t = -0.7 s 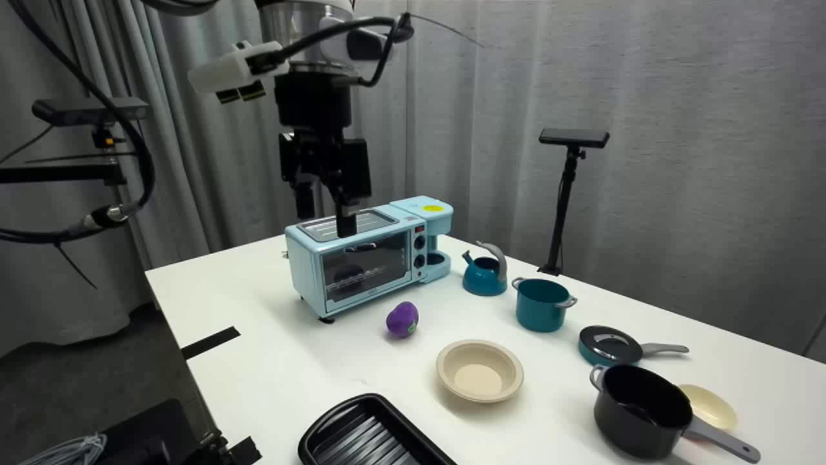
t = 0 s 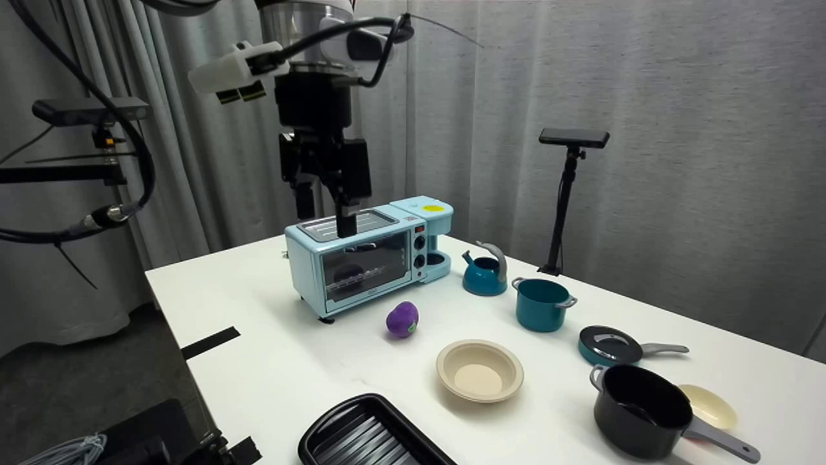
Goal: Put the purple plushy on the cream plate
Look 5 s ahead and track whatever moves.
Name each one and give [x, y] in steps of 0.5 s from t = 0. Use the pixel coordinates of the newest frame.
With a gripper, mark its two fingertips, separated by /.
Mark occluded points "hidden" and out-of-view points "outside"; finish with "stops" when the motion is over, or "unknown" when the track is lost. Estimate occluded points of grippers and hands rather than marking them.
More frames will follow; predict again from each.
purple plushy: [403, 319] [403, 319] [403, 319] [403, 319] [403, 319] [403, 319] [403, 319] [403, 319] [405, 311] [409, 300] [413, 288]
gripper: [346, 235]/[309, 219] [346, 235]/[309, 219] [358, 237]/[321, 221] [397, 249]/[361, 236] [398, 263]/[366, 251] [412, 282]/[383, 270] [414, 287]/[385, 274] [409, 305]/[380, 292] [417, 318]/[388, 307] [416, 324]/[401, 318] [419, 294]/[412, 291]

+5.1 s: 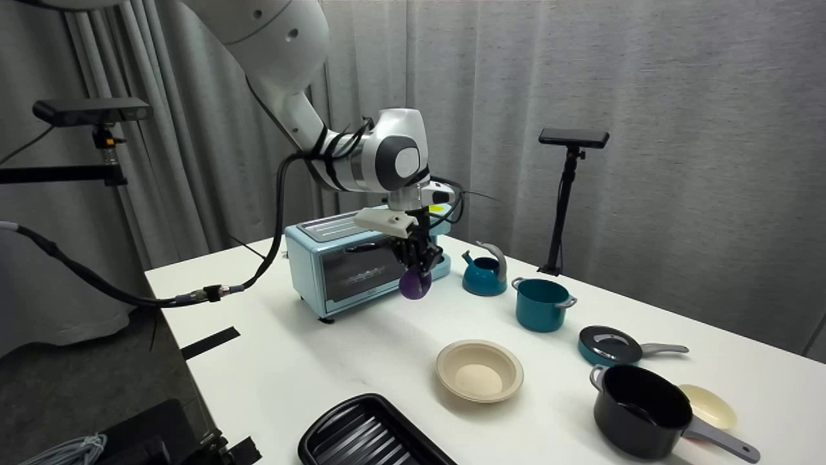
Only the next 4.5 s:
purple plushy: [414, 282] [444, 275] [465, 307] [474, 326] [483, 345] [487, 357] [481, 356] [474, 355] stops
gripper: [423, 285]/[415, 283] [453, 279]/[445, 276] [473, 313]/[465, 308] [493, 352]/[486, 346] [505, 361]/[498, 354] [493, 366]/[485, 360] [489, 352]/[464, 335] [484, 327]/[455, 308] stops

